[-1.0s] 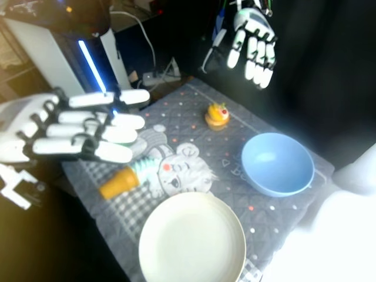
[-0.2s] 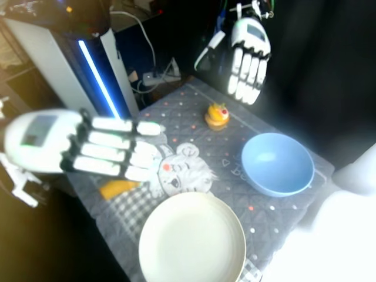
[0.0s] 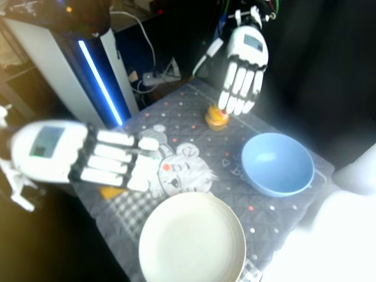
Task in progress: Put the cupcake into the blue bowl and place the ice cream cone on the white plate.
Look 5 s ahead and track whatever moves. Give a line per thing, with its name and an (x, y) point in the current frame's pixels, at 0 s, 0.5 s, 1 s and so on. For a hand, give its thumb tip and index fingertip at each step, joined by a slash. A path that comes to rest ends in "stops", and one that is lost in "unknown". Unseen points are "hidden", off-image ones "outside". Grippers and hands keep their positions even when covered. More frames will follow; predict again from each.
cupcake with yellow topping: (217, 117) (217, 117) (217, 117) (217, 117) hidden hidden hidden hidden hidden (263, 101) (286, 120)
mint ice cream cone: (130, 177) (130, 177) (130, 177) (130, 177) (132, 175) (133, 176) (134, 177) (134, 177) (143, 178) (152, 179) (182, 202)
left robot hand: (122, 143)/(157, 145) (123, 153)/(161, 160) (126, 156)/(166, 165) (128, 157)/(166, 167) (128, 168)/(152, 168) (129, 172)/(150, 169) (130, 172)/(150, 170) (130, 173)/(151, 172) (141, 171)/(164, 166) (152, 169)/(177, 160) (179, 192)/(204, 185)
right robot hand: (193, 75)/(222, 108) (194, 83)/(217, 122) (191, 86)/(212, 127) (189, 88)/(209, 129) (201, 102)/(211, 121) (206, 105)/(214, 118) (208, 105)/(217, 118) (211, 105)/(220, 118) (228, 101)/(242, 114) (244, 98)/(264, 110) (264, 118)/(288, 133)

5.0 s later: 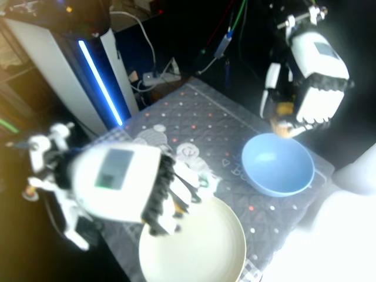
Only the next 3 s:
cupcake with yellow topping: (286, 120) (291, 146) (291, 152) (286, 166) (250, 153) (266, 173) (274, 175)
mint ice cream cone: (182, 202) (201, 224) (206, 228) (207, 231) (195, 253) (216, 262) (214, 259)
blue bowl: (277, 164) (277, 164) (277, 164) (277, 164) (258, 153) (278, 166) (278, 165)
left robot hand: (179, 192)/(204, 185) (199, 215)/(226, 216) (204, 219)/(232, 222) (203, 217)/(236, 226) (207, 196)/(269, 192) (189, 164)/(264, 172) (167, 132)/(251, 134)
right robot hand: (264, 118)/(288, 133) (269, 143)/(295, 160) (269, 149)/(295, 166) (264, 154)/(297, 182) (236, 146)/(304, 195) (240, 129)/(314, 176) (248, 110)/(325, 145)

